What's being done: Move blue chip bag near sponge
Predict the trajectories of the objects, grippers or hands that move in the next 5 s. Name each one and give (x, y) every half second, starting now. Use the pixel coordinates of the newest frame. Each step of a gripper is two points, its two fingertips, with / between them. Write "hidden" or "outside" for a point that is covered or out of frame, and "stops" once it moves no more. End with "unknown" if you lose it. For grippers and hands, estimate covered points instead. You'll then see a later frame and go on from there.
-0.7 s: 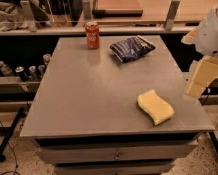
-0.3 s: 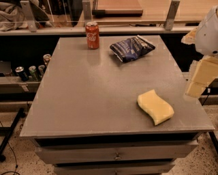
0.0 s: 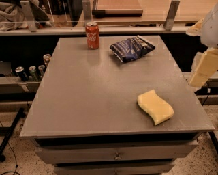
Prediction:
robot gripper: (193, 89)/(187, 32) (188, 70)/(185, 18) (182, 57)/(179, 10) (177, 51)/(174, 8) (173, 53)/(172, 10) (152, 54)/(156, 16) (138, 56)/(146, 22) (128, 57)/(141, 28) (126, 57)/(141, 31) (126, 57)/(139, 37) (130, 56)/(137, 44)

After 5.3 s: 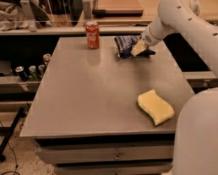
blue chip bag: (133, 46) (137, 43) (141, 39) (141, 39) (143, 46) (147, 55) (151, 62) (152, 65) (152, 70) (152, 74) (152, 78)
yellow sponge: (156, 107) (156, 107) (156, 107) (156, 107) (156, 107) (156, 107) (156, 107) (156, 107) (156, 107) (157, 109) (158, 111)
robot gripper: (133, 55)/(137, 48) (138, 49)/(141, 45) (142, 44)/(144, 41) (144, 45)/(146, 41) (147, 51)/(149, 47) (151, 60)/(152, 55) (155, 66)/(156, 62) (157, 69)/(157, 64) (156, 73)/(156, 68) (154, 75)/(155, 67) (153, 78)/(154, 66)

